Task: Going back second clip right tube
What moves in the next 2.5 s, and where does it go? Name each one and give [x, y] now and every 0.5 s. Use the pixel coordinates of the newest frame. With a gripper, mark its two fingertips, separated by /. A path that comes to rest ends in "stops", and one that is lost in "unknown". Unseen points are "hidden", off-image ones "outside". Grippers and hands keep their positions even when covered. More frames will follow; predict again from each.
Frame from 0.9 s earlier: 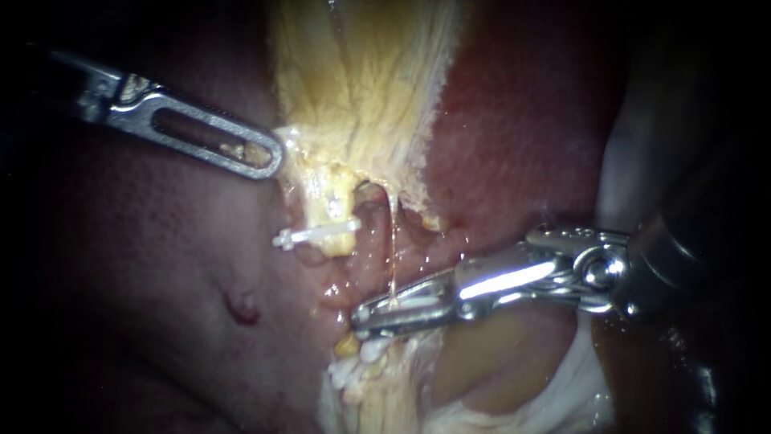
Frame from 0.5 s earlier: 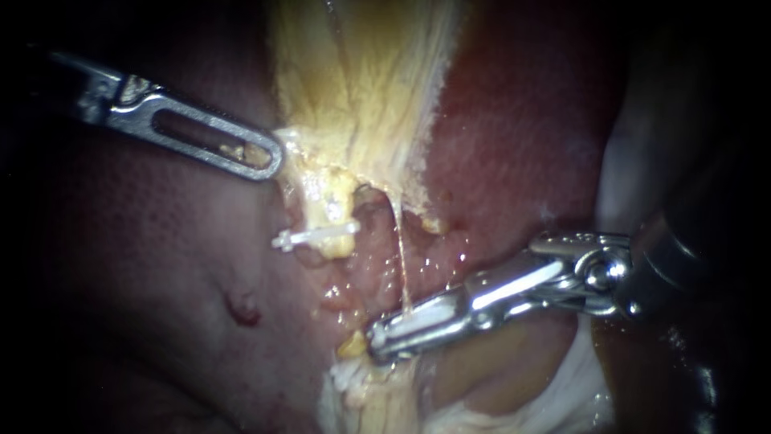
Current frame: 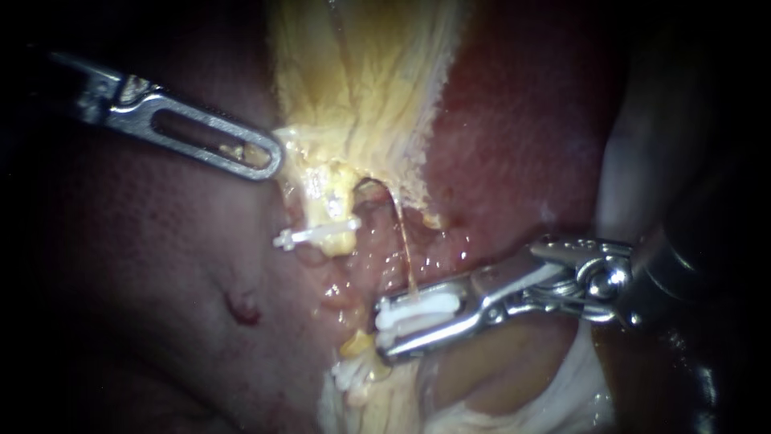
white surgical clip: [417, 310] [399, 292] [400, 291] [401, 289] [410, 291] [416, 289]
white surgical clip: [317, 234] [318, 234] [318, 234] [318, 235] [349, 252] [361, 256]
white surgical clip: hidden [398, 316] [398, 313] [399, 310] [406, 310] [412, 310]
yellow gallbladder: [360, 96] [359, 96] [359, 97] [359, 98] [373, 102] [377, 105]
left gripper: [281, 160]/[277, 165] [281, 162]/[277, 166] [281, 163]/[277, 168] [281, 164]/[277, 169] [317, 184]/[313, 189] [342, 192]/[337, 198]
right gripper: [378, 305]/[384, 357] [367, 265]/[367, 330] [414, 238]/[417, 308] [460, 211]/[467, 286] [473, 213]/[483, 289] [477, 213]/[487, 289]

